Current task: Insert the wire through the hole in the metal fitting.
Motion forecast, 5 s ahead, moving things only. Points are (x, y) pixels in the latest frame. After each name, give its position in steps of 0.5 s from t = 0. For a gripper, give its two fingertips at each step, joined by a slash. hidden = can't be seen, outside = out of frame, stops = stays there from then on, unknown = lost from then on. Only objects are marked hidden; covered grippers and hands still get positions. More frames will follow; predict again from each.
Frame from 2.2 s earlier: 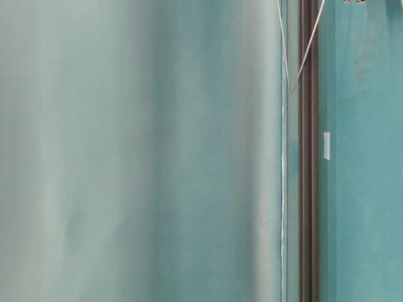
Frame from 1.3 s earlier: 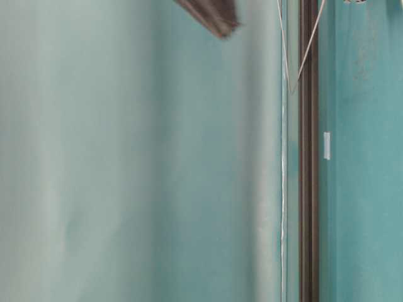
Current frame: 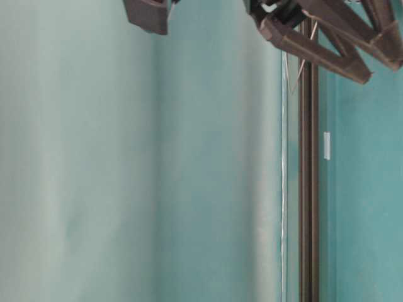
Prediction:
white wire: (303, 62) (303, 62) (303, 62) (303, 62) (303, 62) (305, 62) (313, 65) (311, 63) (319, 58) (316, 47) (306, 58)
right gripper: (365, 80)/(397, 67) (385, 79)/(402, 64) outside outside outside (391, 74)/(392, 70) (317, 66)/(323, 61) (313, 55)/(320, 51) (329, 33)/(337, 29) outside outside

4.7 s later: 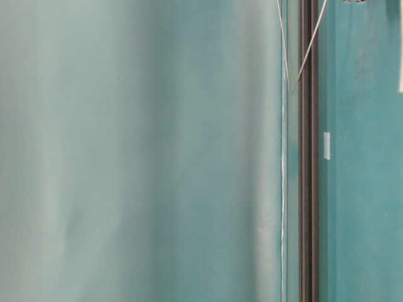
white wire: (313, 41) (305, 62) stops

